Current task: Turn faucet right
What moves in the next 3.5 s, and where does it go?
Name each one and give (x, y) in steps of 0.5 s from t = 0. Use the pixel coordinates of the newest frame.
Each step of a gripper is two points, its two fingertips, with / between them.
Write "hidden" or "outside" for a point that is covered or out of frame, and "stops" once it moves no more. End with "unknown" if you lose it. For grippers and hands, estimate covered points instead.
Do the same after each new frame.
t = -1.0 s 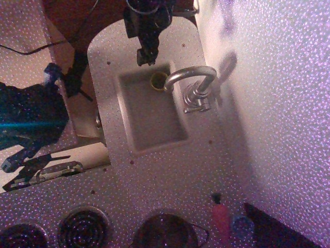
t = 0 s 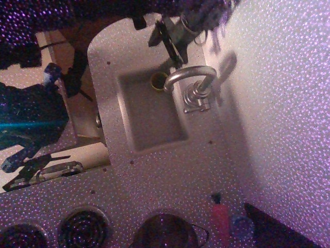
silver gooseneck faucet: (193, 87) (193, 87) (193, 87) (196, 89) (200, 95) stops
black robot gripper: (176, 67)/(181, 65) (163, 84)/(170, 83) (150, 101)/(159, 102) (147, 105)/(156, 107) (159, 108)/(168, 113) (171, 107)/(179, 113) (136, 130)/(146, 135) (115, 131)/(126, 136)

